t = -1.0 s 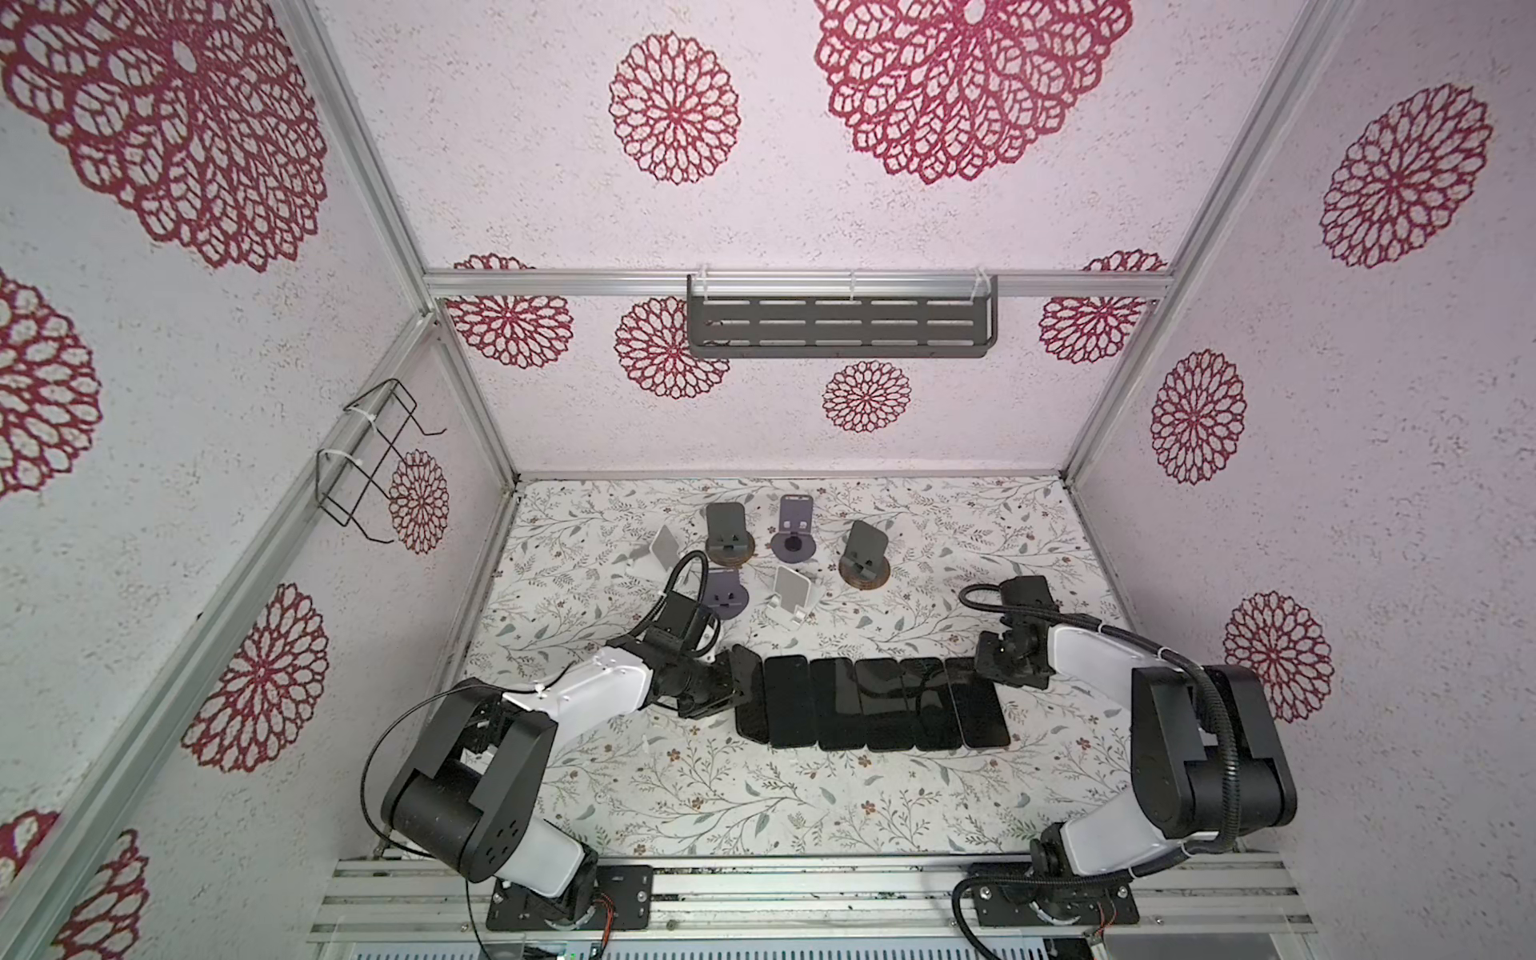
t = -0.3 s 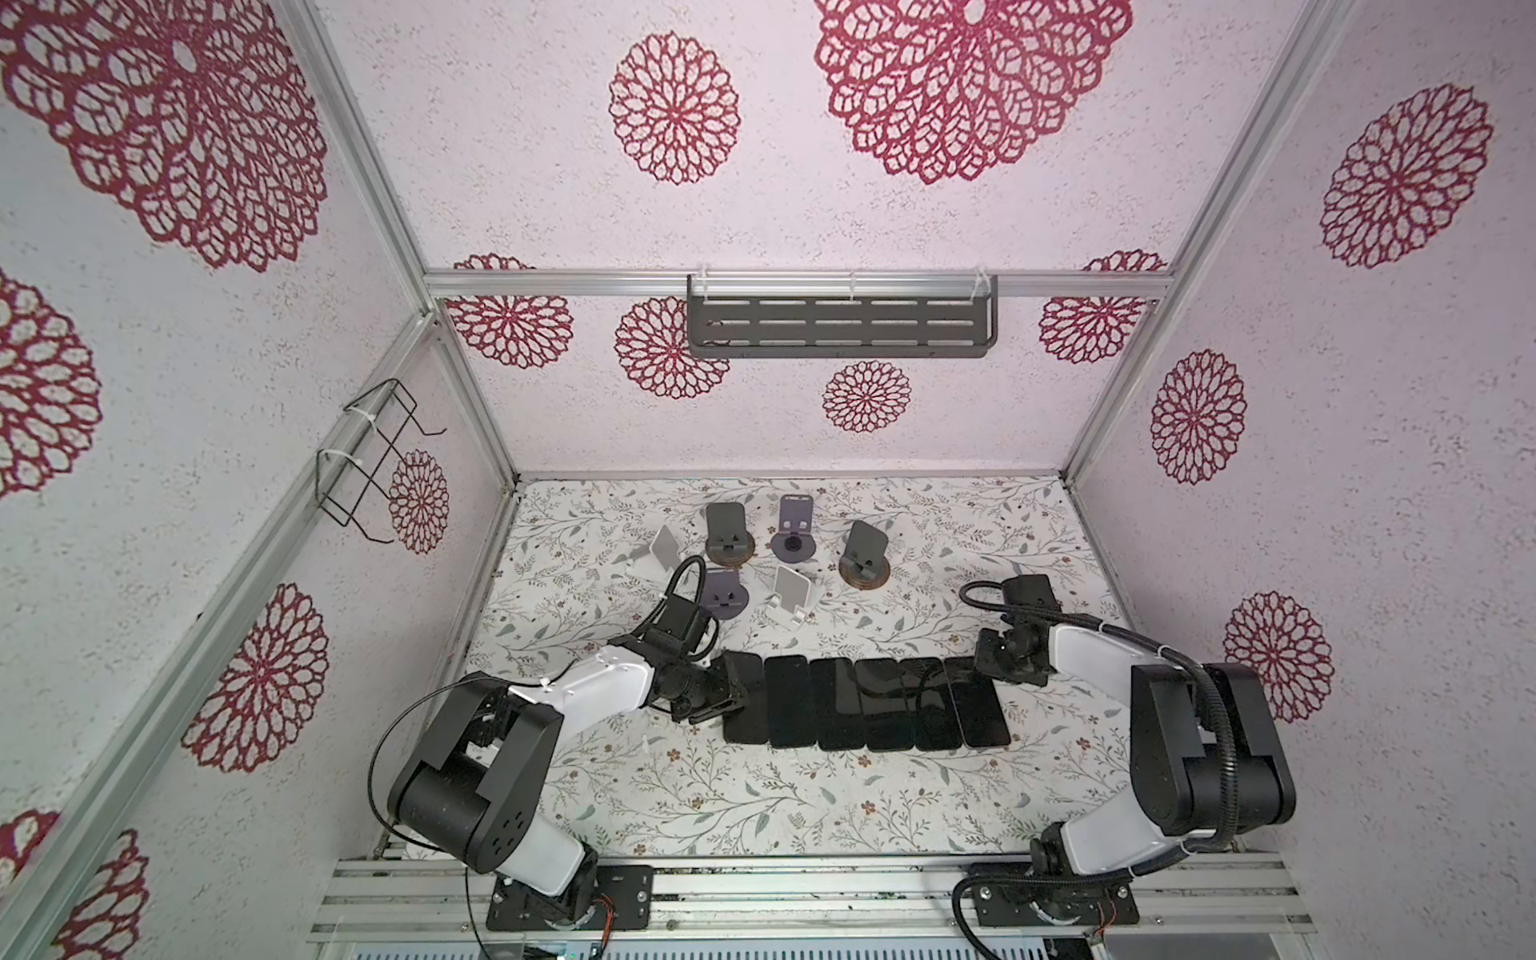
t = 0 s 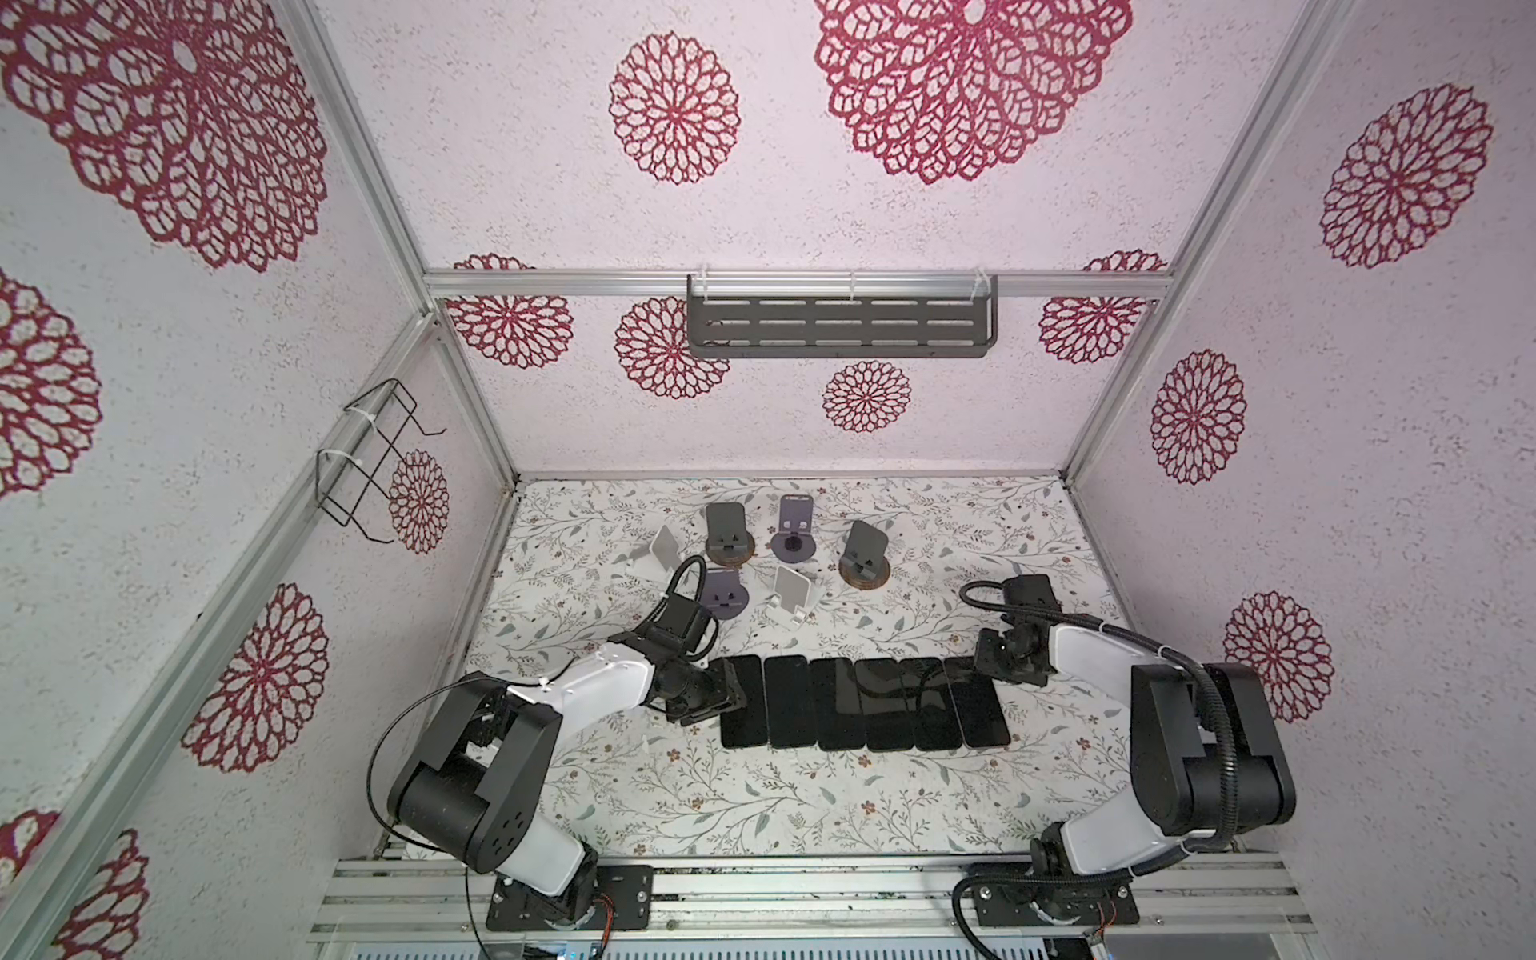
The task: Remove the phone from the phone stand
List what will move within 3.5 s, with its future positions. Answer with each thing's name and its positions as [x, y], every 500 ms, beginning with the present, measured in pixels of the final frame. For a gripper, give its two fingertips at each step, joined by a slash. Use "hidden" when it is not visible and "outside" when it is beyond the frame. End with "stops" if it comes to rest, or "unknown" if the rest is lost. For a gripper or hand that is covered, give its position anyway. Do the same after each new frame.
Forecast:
robot's left gripper: [718, 713]/[746, 703] [711, 691]/[742, 683] [592, 588]/[658, 576] [529, 590]/[589, 575] [507, 603]/[566, 583] [521, 608]/[580, 590] stops
robot's right gripper: [989, 669]/[991, 669] [992, 675]/[995, 675] [980, 603]/[1040, 616] [983, 611]/[1044, 622] [991, 599]/[1052, 608] stops

